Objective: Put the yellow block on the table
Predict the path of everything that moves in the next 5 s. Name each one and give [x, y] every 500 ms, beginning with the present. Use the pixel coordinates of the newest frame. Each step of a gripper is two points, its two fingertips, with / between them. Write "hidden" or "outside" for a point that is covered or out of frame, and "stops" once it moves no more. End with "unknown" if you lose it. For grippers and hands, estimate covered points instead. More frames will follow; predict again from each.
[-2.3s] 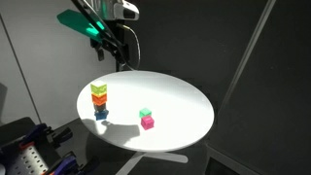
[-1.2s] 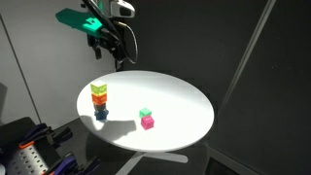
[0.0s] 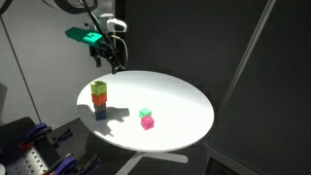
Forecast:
yellow block: [99, 88] [99, 88] [99, 88] [99, 88] [99, 88] [98, 88] [99, 87] [102, 84] [108, 82] [116, 84] [121, 92]
gripper: [114, 74]/[100, 68] [111, 75]/[97, 70] [107, 79]/[94, 74] [106, 84]/[93, 79] [106, 87]/[93, 82] [105, 89]/[93, 84] [103, 89]/[96, 86] [106, 85]/[99, 82] [112, 84]/[106, 81] [121, 87]/[114, 83] [125, 95]/[119, 91]

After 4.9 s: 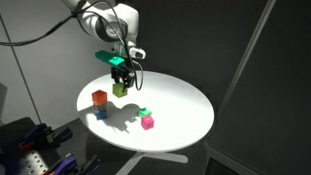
yellow block: [120, 90] [121, 98] [122, 104] [125, 110] [128, 116] [130, 121] stops
gripper: [124, 93]/[118, 89] [125, 101]/[119, 96] [125, 108]/[119, 103] [130, 112]/[124, 108] [134, 116]/[127, 111] [135, 117]/[127, 111] [136, 117]/[125, 109] [133, 112]/[121, 104] [128, 106]/[115, 98] [120, 101]/[107, 93] [115, 95]/[104, 87]

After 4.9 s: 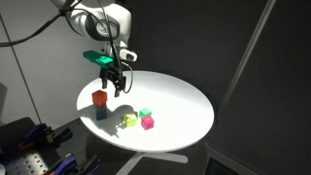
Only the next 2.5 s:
gripper: [116, 97]/[105, 89] [111, 90]/[101, 82] [106, 84]/[95, 76] [99, 78]/[88, 71] [94, 74]/[82, 68] [93, 74]/[81, 68]

